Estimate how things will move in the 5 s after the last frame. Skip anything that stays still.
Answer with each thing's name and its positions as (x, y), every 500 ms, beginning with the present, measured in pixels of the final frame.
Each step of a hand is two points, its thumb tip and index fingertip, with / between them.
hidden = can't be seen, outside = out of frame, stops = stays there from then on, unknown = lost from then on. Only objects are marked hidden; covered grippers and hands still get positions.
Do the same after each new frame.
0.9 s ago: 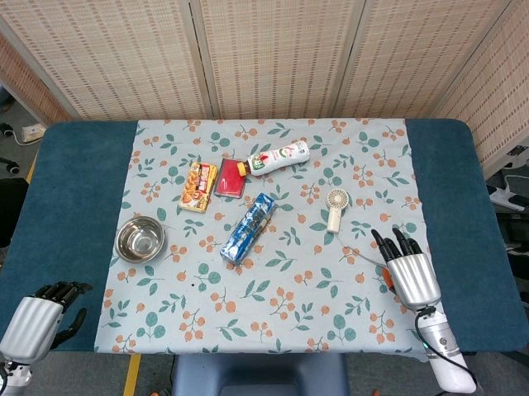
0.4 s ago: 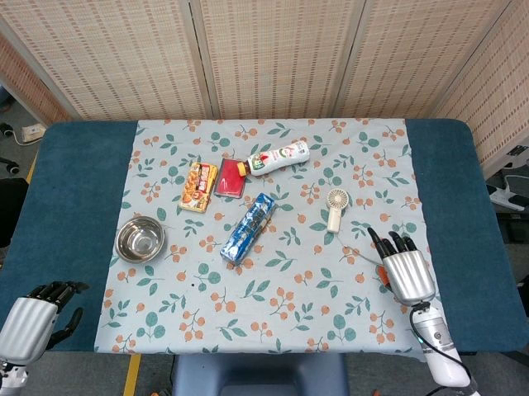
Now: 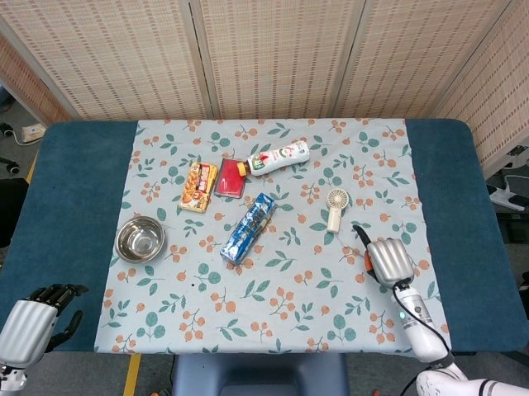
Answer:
right robot hand: (367, 252)/(355, 225) (354, 238)/(345, 213) (349, 235)/(340, 212) (345, 236)/(337, 212) (345, 233)/(338, 209) stops

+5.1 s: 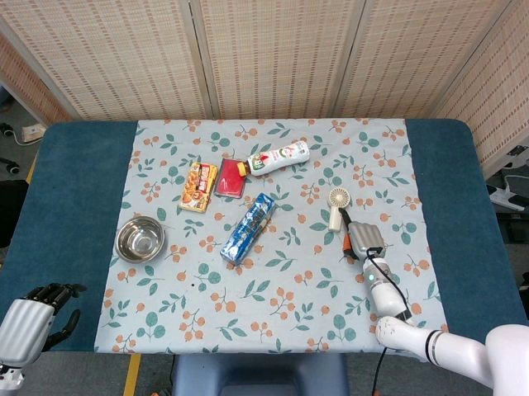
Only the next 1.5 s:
right robot hand: (346, 234)/(340, 208) (349, 234)/(342, 208) (358, 236)/(347, 210) (420, 278)/(412, 243)

